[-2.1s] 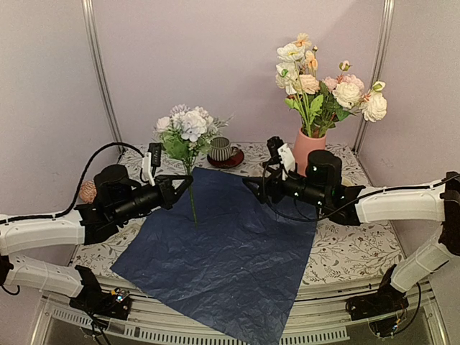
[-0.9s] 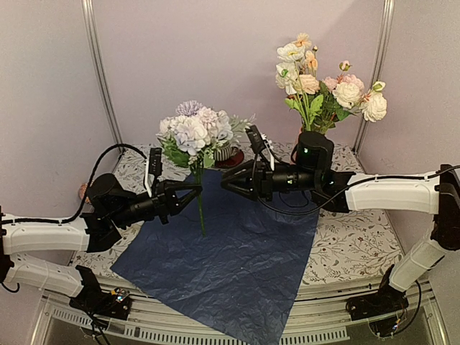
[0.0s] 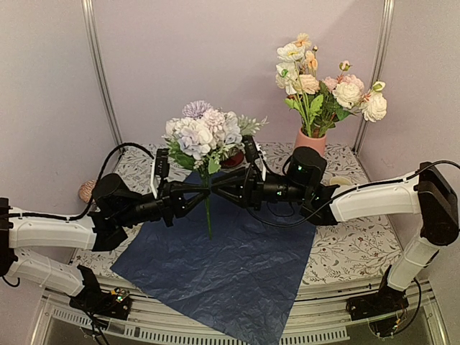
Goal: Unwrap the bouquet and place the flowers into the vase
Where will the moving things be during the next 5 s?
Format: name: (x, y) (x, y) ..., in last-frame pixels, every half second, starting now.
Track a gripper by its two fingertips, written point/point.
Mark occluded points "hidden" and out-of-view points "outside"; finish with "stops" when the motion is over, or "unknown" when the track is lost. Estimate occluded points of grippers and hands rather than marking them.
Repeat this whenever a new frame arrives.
white and lilac flower bunch: (206, 140) (214, 140) (215, 138) (216, 135) (219, 129) (221, 126) (223, 123) (228, 118) (231, 117) (230, 120) (230, 122)
robot's left gripper: (209, 189)/(209, 190) (215, 189)/(215, 189) (217, 187)/(217, 191) (215, 189)/(219, 201) (216, 194)/(221, 204) (222, 195)/(226, 203) (227, 198)/(228, 201) (220, 194)/(226, 209) (221, 194)/(225, 213) (224, 196)/(225, 207) (229, 201)/(229, 203)
robot's right gripper: (212, 189)/(212, 183) (210, 187)/(210, 183) (211, 184)/(211, 182) (218, 171)/(218, 170) (223, 160)/(223, 160) (223, 158)/(223, 158) (222, 160)/(222, 160) (225, 154)/(225, 154) (226, 157)/(226, 156) (226, 161)/(226, 160) (226, 163)/(226, 162)

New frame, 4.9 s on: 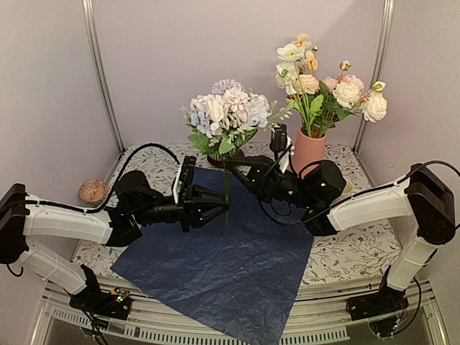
white and lilac flower bunch: (230, 122) (228, 123) (225, 124) (226, 127) (232, 131) (232, 132) (233, 133) (234, 136) (298, 127) (372, 108) (361, 94)
robot's left gripper: (228, 198)/(229, 205) (225, 201)/(225, 201) (218, 200)/(218, 200) (219, 205)/(219, 205) (222, 209)/(222, 209) (223, 210)/(223, 210) (224, 212)/(224, 212) (226, 215)/(226, 216) (222, 199)/(226, 218) (220, 199)/(224, 218) (215, 197)/(219, 217)
robot's right gripper: (226, 163)/(226, 162) (232, 181)/(230, 171) (242, 203)/(243, 186) (233, 216)/(234, 198) (230, 214)/(229, 200) (226, 209)/(225, 200) (225, 198)/(225, 192) (222, 194)/(222, 193) (269, 184)/(269, 183) (343, 137)/(344, 137) (341, 114)/(342, 114)

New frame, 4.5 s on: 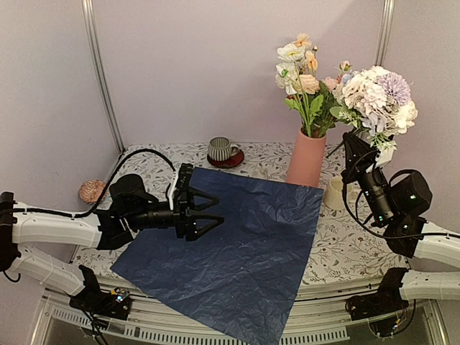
white and lilac flower bunch: (374, 106) (359, 93) (348, 85) (340, 87) (334, 92) (331, 97) (330, 100) (330, 100) (328, 100) (326, 101) (326, 108)
robot's left gripper: (219, 200)/(223, 219) (215, 197)/(219, 217) (212, 200)/(217, 219) (210, 203)/(215, 223) stops
robot's right gripper: (345, 134)/(346, 134) (339, 112)/(340, 112) (329, 110)/(330, 110) (322, 113)/(323, 112) (320, 128)/(321, 128) (313, 133)/(324, 133) (314, 159)/(325, 159) (325, 156)/(336, 155) (356, 97)/(367, 97) (322, 80)/(337, 80) (321, 90)/(336, 90)

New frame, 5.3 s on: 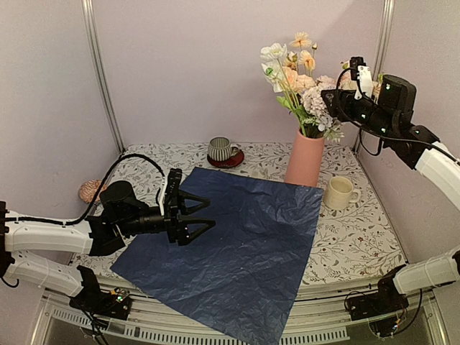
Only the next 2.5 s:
robot's left gripper: (210, 203)/(215, 222) (194, 191)/(207, 207) (149, 180)/(167, 183) (132, 193)/(155, 191) (110, 183)/(136, 185) (100, 187)/(125, 187)
robot's right gripper: (323, 93)/(339, 93) (348, 114)/(369, 109) (345, 165)/(364, 160) (331, 188)/(353, 184) (342, 184)/(365, 180) (350, 184)/(370, 181)

